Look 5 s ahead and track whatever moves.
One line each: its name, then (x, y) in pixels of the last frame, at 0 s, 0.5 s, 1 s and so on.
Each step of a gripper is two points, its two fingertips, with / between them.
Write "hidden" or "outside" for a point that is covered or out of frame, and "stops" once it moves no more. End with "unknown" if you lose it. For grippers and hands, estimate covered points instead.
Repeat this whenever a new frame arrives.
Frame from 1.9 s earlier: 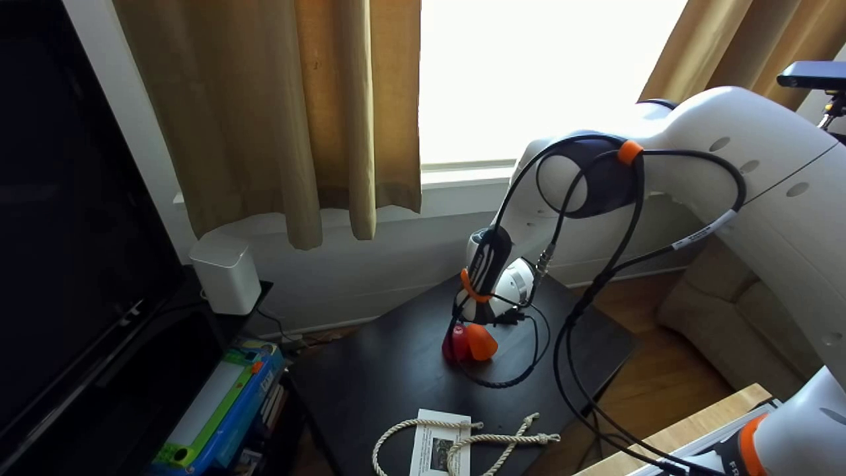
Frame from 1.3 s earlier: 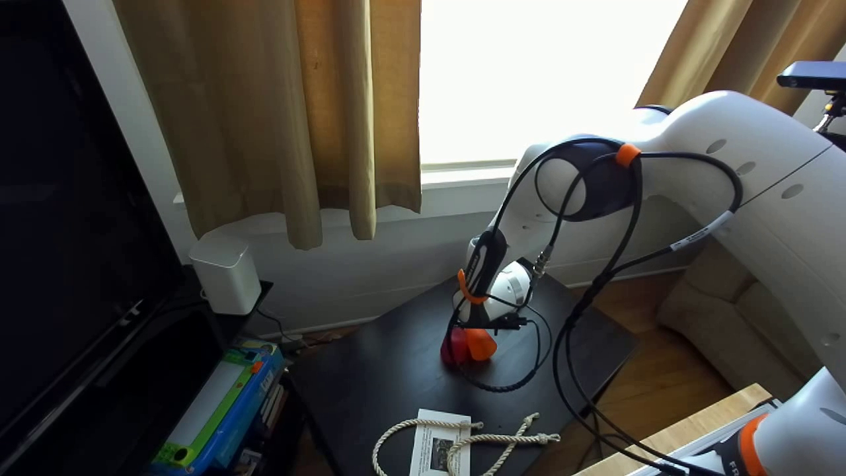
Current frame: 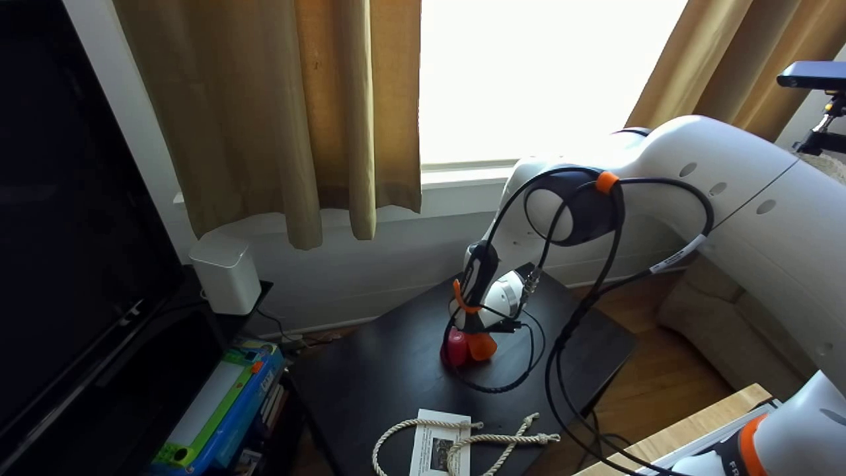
orange plastic cup: (481, 344) (483, 332) (486, 320) (475, 317) hidden hidden hidden hidden hidden hidden hidden
gripper: (486, 332)/(463, 332) (485, 329)/(464, 329) (489, 307)/(470, 306) (487, 303)/(467, 299) (486, 299)/(468, 292) (473, 293)/(457, 283) (463, 289)/(448, 278) (459, 293)/(443, 281) (456, 296)/(441, 285) (454, 297)/(438, 285) (450, 307)/(435, 295)

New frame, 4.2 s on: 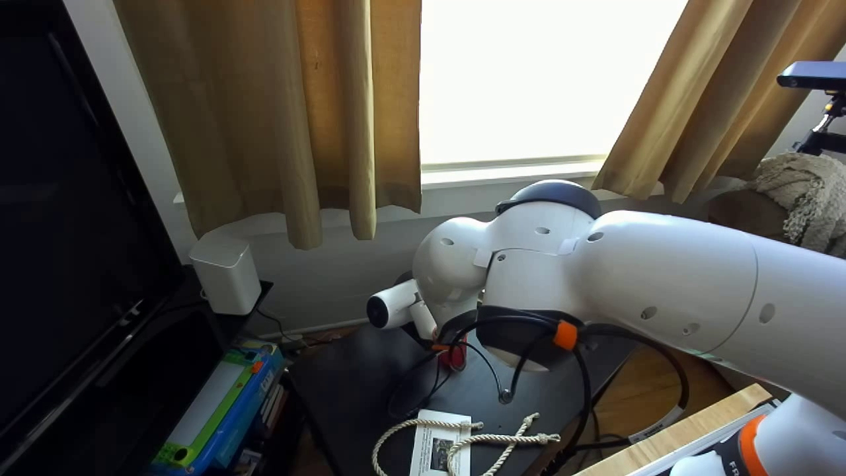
gripper: (456, 296)/(440, 285) (452, 300)/(437, 289) (452, 306)/(436, 294) (447, 310)/(432, 298) (448, 311)/(432, 298) (445, 317)/(429, 305) (447, 322)/(425, 306) (447, 325)/(425, 309) (445, 315)/(424, 297) (442, 296)/(422, 280) (441, 286)/(418, 273)

